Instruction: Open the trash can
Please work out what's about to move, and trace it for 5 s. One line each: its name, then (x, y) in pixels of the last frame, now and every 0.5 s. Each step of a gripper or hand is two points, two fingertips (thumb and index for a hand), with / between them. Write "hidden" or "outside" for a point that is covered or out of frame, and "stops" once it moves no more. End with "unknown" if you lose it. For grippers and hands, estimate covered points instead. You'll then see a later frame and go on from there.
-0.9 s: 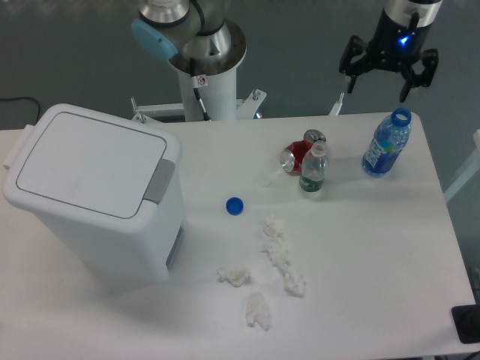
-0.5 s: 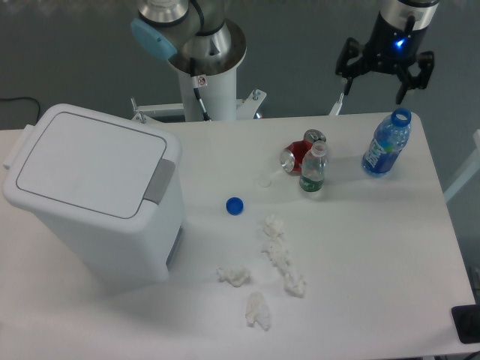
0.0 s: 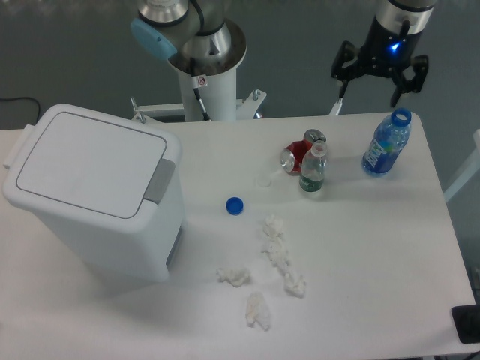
crumpled white tissue: (257, 310) (257, 310) (257, 310) (257, 310) (257, 310) (257, 310) (257, 310) (257, 310) hidden (275, 307) hidden
crumpled white tissue: (294, 283) (294, 283) (294, 283) (294, 283) (294, 283) (294, 283) (294, 283) (294, 283) (294, 283) hidden (328, 265)
human hand: outside outside outside outside outside (218, 274)/(233, 261) (232, 286)/(246, 272) (252, 305)/(265, 290) (263, 305)/(280, 294) (295, 282)/(310, 272) (283, 272)/(292, 250)
gripper: (391, 102)/(344, 94) (383, 110)/(336, 102) (377, 111)/(331, 102) (367, 117)/(320, 112) (333, 132)/(307, 129) (303, 149)/(299, 148) (288, 156)/(284, 156) (254, 165)/(250, 164) (224, 169)/(220, 168) (198, 178)/(193, 177) (187, 183)/(183, 182)

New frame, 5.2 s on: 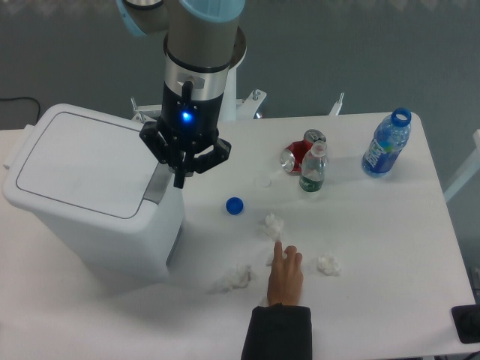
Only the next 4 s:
white trash can lid: (91, 164) (91, 164) (91, 164) (91, 164) (91, 164) (91, 164) (78, 154) (47, 131) (29, 118)
crumpled white tissue: (237, 279) (237, 279) (237, 279) hidden hidden (198, 255) (204, 255) (216, 254) (223, 254)
crumpled white tissue: hidden hidden (278, 305) (276, 307) (276, 307) hidden (284, 297) stops
crumpled white tissue: (280, 260) hidden (286, 257) (290, 247) stops
human hand: (271, 269)/(278, 241) (271, 272)/(277, 260) (238, 272)/(257, 256) (223, 282)/(226, 270) (240, 294)/(244, 278) (236, 295)/(243, 280) (199, 274)/(206, 261) outside outside
gripper: (183, 184)/(178, 183) (175, 184)/(171, 183) (165, 183)/(161, 182) (163, 184)/(158, 183) (164, 184)/(160, 182) (165, 184)/(160, 183) (167, 184)/(162, 183) (169, 184)/(164, 183) (221, 165)/(165, 149)

